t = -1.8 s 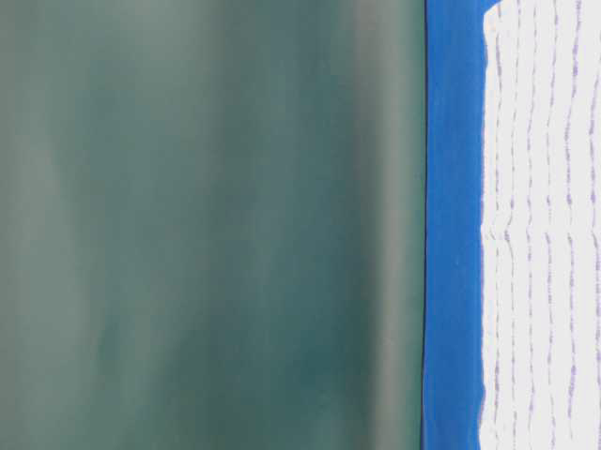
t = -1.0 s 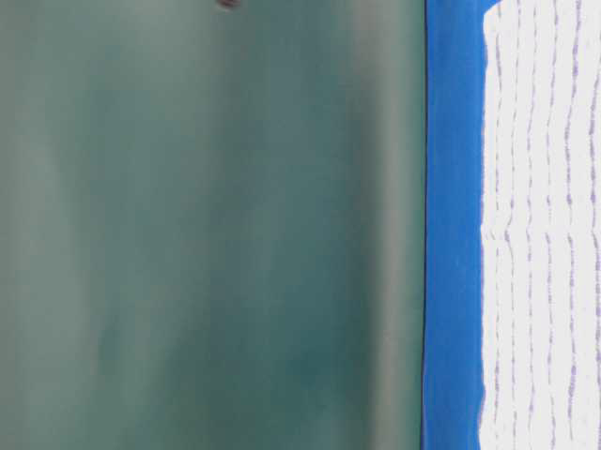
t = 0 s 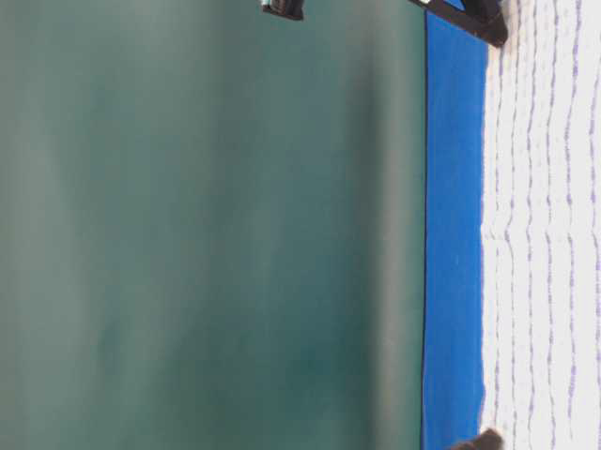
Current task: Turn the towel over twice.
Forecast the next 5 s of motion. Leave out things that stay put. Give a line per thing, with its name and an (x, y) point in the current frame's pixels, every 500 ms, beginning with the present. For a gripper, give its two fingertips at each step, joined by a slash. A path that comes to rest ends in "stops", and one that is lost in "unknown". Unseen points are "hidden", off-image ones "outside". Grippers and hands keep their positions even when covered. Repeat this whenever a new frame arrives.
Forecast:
white towel with blue stripes: (545, 227) (544, 228) (524, 229) (477, 230) (388, 234) (326, 238) (381, 229) (469, 228) (534, 232) (545, 228) (545, 228)
left gripper: (499, 438)/(491, 432) (494, 438)/(489, 432) (446, 429)/(441, 423) (333, 408)/(330, 402) (232, 400)/(227, 395) (176, 421)/(170, 415) outside outside outside outside outside
right gripper: (504, 39)/(499, 45) (500, 39)/(494, 45) (456, 48)/(451, 53) (356, 68)/(351, 73) (244, 81)/(239, 86) (192, 58)/(186, 64) (262, 21)/(256, 25) (316, 0)/(309, 2) outside outside outside

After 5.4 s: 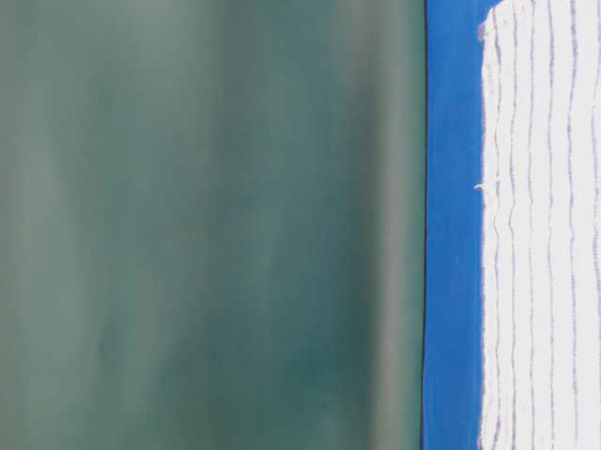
white towel with blue stripes: (545, 228) (545, 228) (545, 228) (544, 228) (544, 229) (540, 232) (513, 237) (451, 234) (366, 239) (335, 241) (400, 230)
left gripper: outside outside outside (445, 446)/(437, 439) (474, 442)/(468, 435) (488, 436)/(483, 429) (419, 417)/(415, 411) (327, 395)/(323, 390) (236, 390)/(232, 385) (203, 411)/(198, 405) (243, 435)/(237, 429)
right gripper: outside (310, 6)/(303, 10) (369, 16)/(362, 22) (456, 31)/(447, 38) (475, 37)/(468, 43) (486, 41)/(481, 47) (431, 49)/(426, 54) (326, 74)/(322, 80) (232, 84)/(228, 90) (205, 63)/(200, 69) (236, 37)/(231, 43)

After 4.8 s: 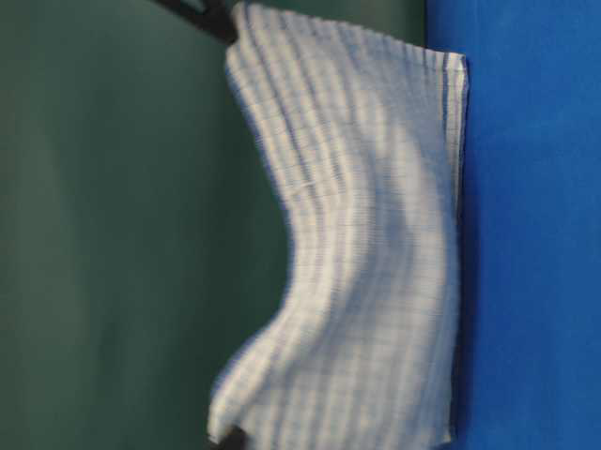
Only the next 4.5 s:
white towel with blue stripes: (358, 233) (467, 226) (543, 230) stops

